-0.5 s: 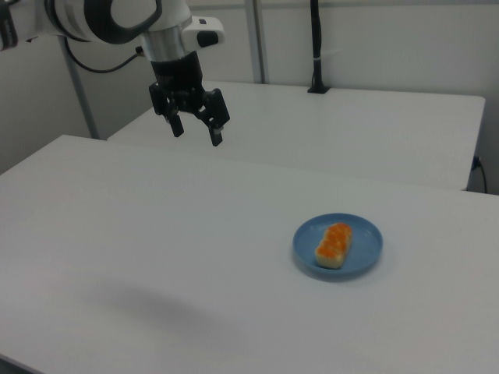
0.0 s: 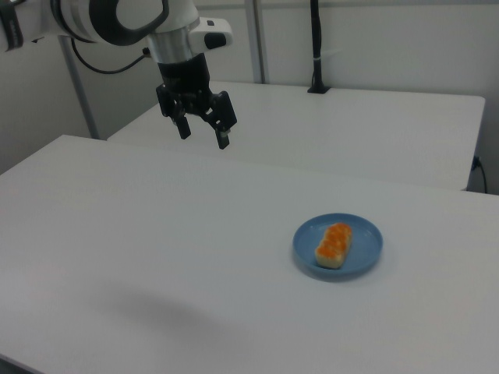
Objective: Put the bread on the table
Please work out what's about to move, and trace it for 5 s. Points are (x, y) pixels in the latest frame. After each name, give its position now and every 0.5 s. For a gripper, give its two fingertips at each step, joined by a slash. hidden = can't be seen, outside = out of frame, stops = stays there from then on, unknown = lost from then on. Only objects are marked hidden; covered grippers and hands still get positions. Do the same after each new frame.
bread with orange top: (334, 245) (334, 245) (334, 245) (334, 245) (334, 245) (334, 245) (334, 245) (335, 245) (335, 245) (281, 228) (224, 210)
gripper: (224, 146)/(188, 138) (222, 146)/(187, 137) (222, 146)/(187, 137) (237, 150)/(201, 141) (285, 155)/(249, 145) (338, 203)/(304, 191) (351, 243)/(319, 232) (343, 252)/(312, 240) (337, 256)/(325, 252) (306, 219)/(298, 217) (220, 206)/(214, 205)

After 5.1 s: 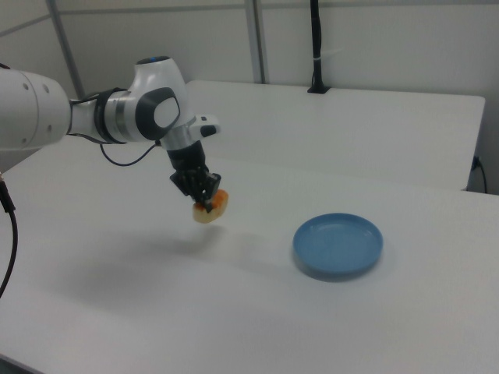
bread with orange top: (210, 206) (181, 239) (156, 268) (157, 270) (151, 283) stops
gripper: (208, 212)/(203, 211) (163, 244)/(159, 244) (153, 272)/(149, 272) (158, 272)/(143, 271) (164, 267)/(134, 266) (166, 254)/(136, 250) (192, 222)/(161, 220) (215, 246)/(176, 254) (196, 276)/(157, 285) (198, 258)/(160, 262) (213, 173)/(177, 164)

